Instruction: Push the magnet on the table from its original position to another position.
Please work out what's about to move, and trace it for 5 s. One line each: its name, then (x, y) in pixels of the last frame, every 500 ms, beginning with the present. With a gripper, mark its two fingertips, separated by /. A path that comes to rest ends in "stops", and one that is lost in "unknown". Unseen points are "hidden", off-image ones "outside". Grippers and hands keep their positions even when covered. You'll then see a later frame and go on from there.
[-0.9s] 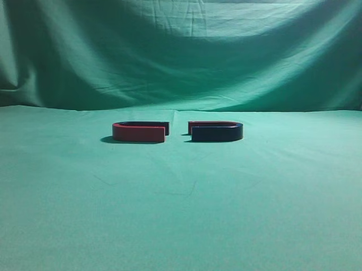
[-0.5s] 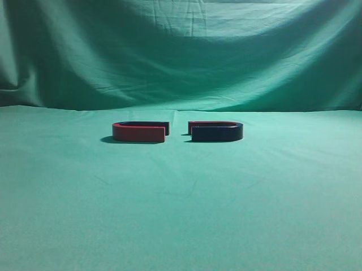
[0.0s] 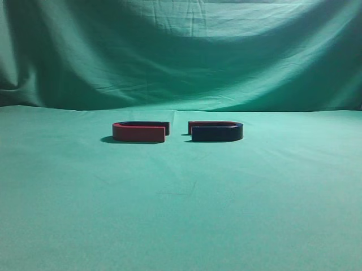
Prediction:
red and dark blue horseshoe magnet: (215, 131) (215, 131) (215, 131) (215, 131) (215, 131) (215, 131) (209, 131) (195, 132) stops
black robot gripper: outside outside outside outside (303, 78)/(313, 81) (263, 117)/(271, 118) (241, 134)/(248, 135) (227, 130)/(234, 130) (241, 10)/(249, 12) outside outside

